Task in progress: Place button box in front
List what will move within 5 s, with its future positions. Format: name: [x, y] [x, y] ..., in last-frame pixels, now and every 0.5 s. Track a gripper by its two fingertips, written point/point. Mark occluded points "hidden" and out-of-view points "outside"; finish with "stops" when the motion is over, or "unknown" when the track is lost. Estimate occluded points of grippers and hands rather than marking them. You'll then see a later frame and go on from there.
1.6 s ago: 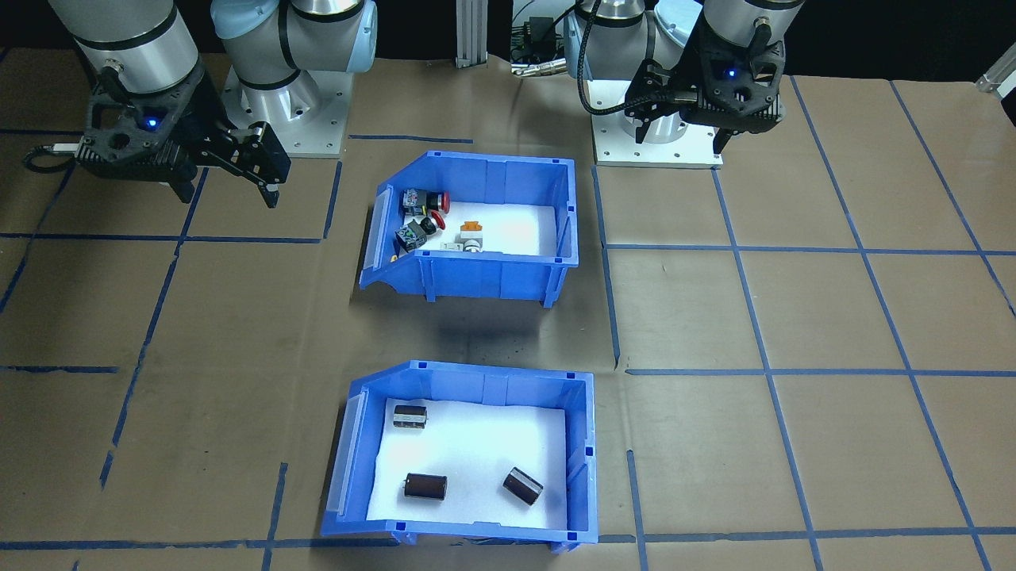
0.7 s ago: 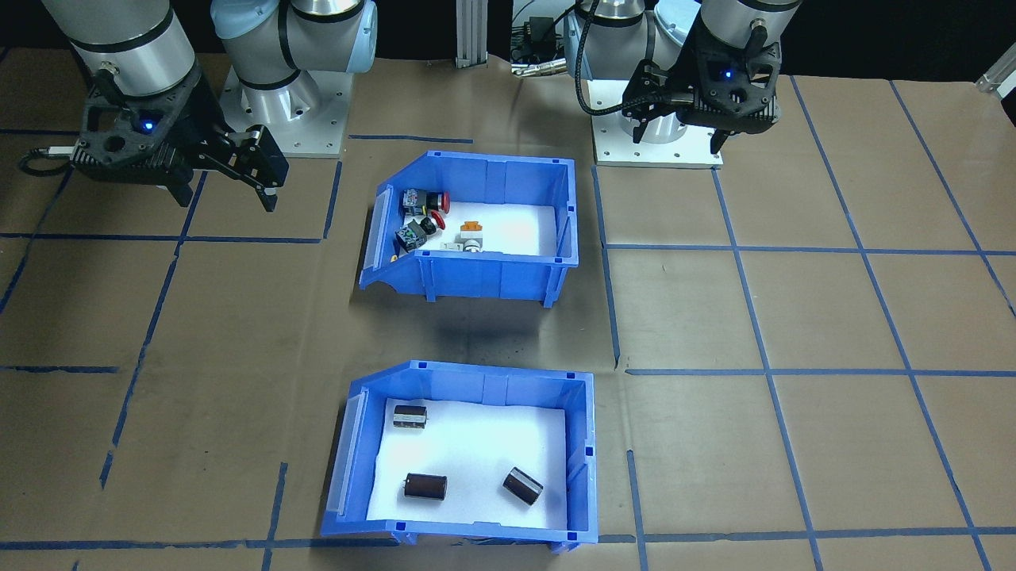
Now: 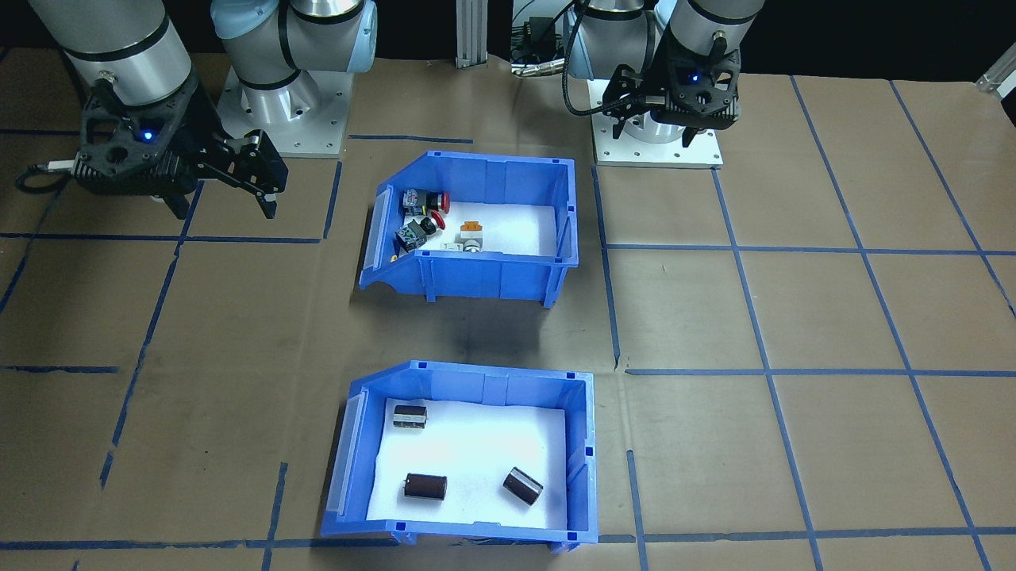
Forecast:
blue bin with push buttons: [473, 227] [473, 227] [473, 227] [473, 227] [473, 227] [473, 227] [473, 226] [472, 222] [472, 218] [499, 246] [533, 281]
blue bin with black capacitors: [463, 452] [463, 452] [463, 452] [463, 452] [463, 452] [463, 452] [460, 454] [448, 460] [436, 467] [312, 473] [163, 478]
left gripper: [183, 217]/[270, 217] [203, 291]/[283, 276] [233, 361]/[303, 333] [355, 385]/[391, 363] [476, 410]/[479, 394] [494, 420]/[494, 405] [495, 426]/[495, 412] [482, 426]/[482, 412] [469, 425]/[469, 412] [321, 424]/[327, 411] [143, 424]/[155, 409]
right gripper: [616, 138]/[686, 147] [580, 125]/[636, 116] [546, 114]/[587, 89] [528, 132]/[551, 113] [510, 151]/[515, 137] [505, 160]/[508, 148] [503, 167]/[504, 156] [500, 168]/[502, 157] [497, 169]/[499, 158] [518, 196]/[520, 185] [544, 229]/[547, 217]

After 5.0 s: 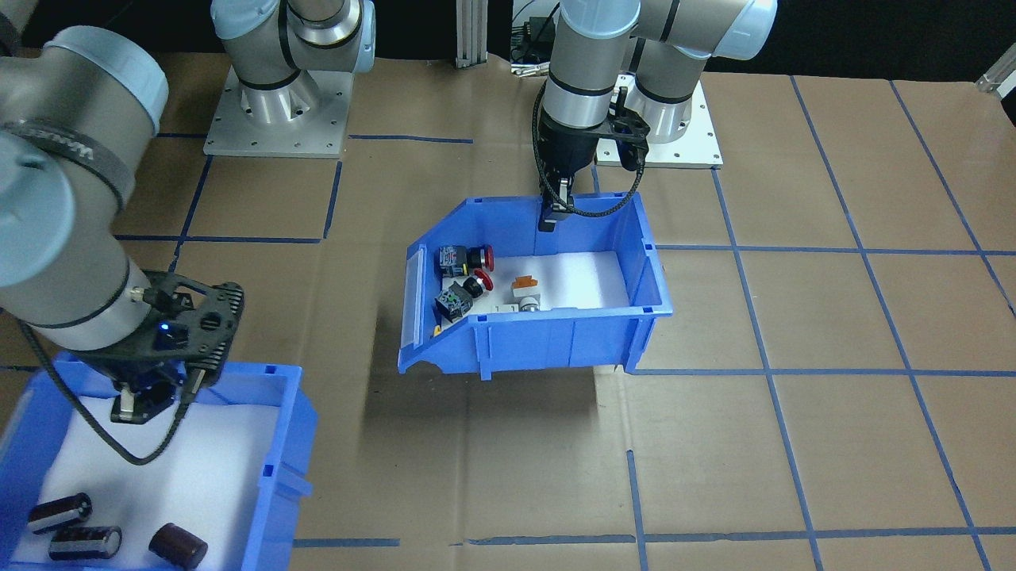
blue bin with push buttons: [537, 284] [502, 364] [468, 444] [453, 454] [442, 449] stops
blue bin with black capacitors: [149, 479] [141, 427] [133, 376] [134, 357] [138, 346] [144, 329] [159, 301] [185, 278] [211, 255] [288, 247] [379, 249]
left gripper: [127, 424]/[140, 409] [119, 373]/[129, 360] [111, 322]/[119, 310] [114, 304]/[121, 293] [119, 294]/[126, 283] [128, 276]/[134, 265] [148, 248]/[154, 237] [180, 225]/[185, 215] [211, 202]/[216, 192] [302, 197]/[305, 187] [403, 201]/[403, 192]
right gripper: [546, 232]/[549, 220] [521, 309]/[524, 298] [497, 387]/[498, 376] [486, 401]/[487, 390] [478, 400]/[480, 389] [477, 400]/[479, 388] [495, 380]/[506, 364] [527, 304]/[566, 285] [560, 227]/[627, 207] [606, 165]/[687, 166] [637, 143]/[720, 164]

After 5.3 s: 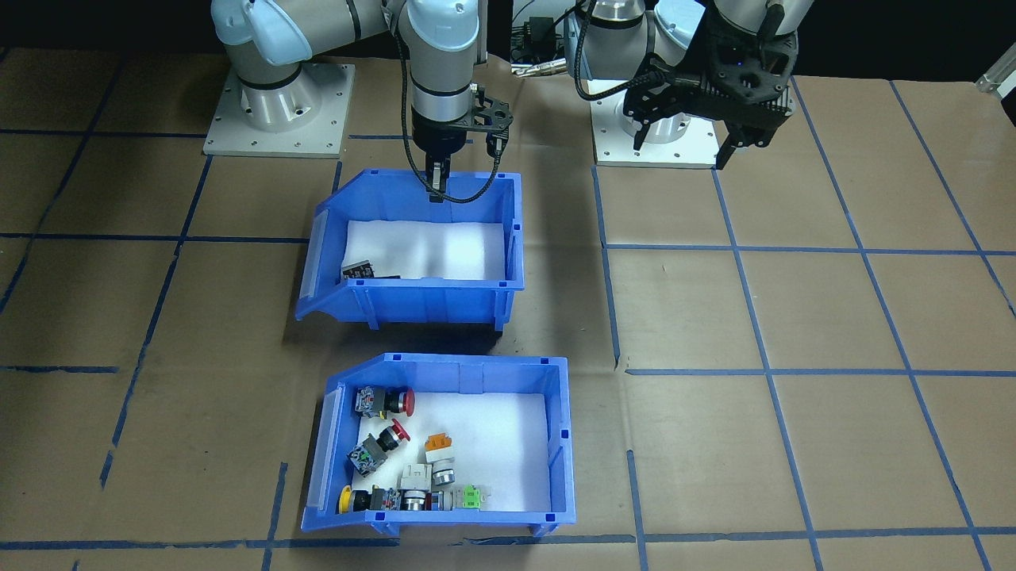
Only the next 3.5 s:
left gripper: [437, 201]/[437, 192] [430, 202]/[430, 192] [415, 204]/[418, 192] [320, 213]/[354, 192] [224, 221]/[290, 192] [164, 224]/[249, 195] [165, 216]/[250, 203] [166, 208]/[251, 211]
right gripper: [637, 149]/[719, 168] [646, 157]/[730, 172] [654, 164]/[740, 176] [653, 165]/[738, 178] stops

